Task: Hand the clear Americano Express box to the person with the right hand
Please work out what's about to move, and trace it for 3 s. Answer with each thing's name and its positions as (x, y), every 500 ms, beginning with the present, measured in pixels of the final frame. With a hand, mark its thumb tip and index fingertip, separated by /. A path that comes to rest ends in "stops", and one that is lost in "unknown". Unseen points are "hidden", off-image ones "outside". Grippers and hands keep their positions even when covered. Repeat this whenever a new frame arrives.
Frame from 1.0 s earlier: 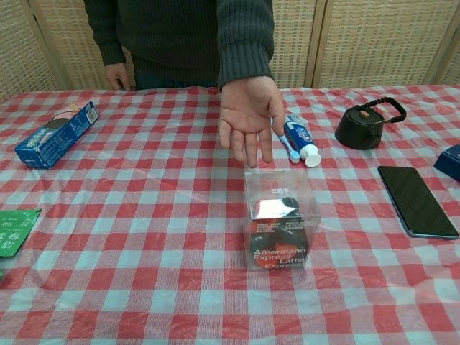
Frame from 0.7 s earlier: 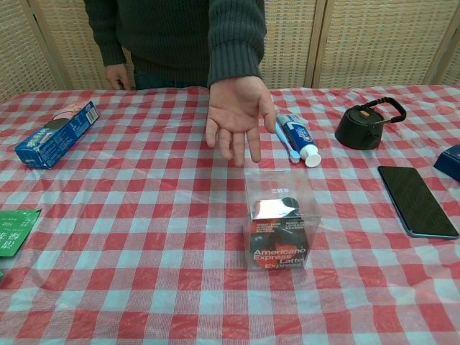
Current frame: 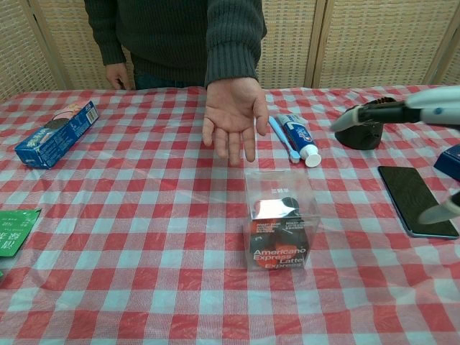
clear Americano Express coffee box: (280, 219) (280, 219) (270, 218) (247, 132) (230, 94) (226, 81) (239, 86)
five-fingered robot hand: (420, 220)/(331, 129) (334, 234)/(259, 157) (294, 233)/(246, 176) (272, 147)/(229, 82) (250, 105)/(218, 45) (252, 83)/(237, 10) (419, 42)/(410, 0)
human hand on the right: (262, 134)/(251, 160) (262, 137)/(251, 162) (262, 139)/(251, 164) (264, 137)/(252, 162) (264, 139)/(253, 152) (262, 135)/(249, 144) (271, 132)/(259, 144)

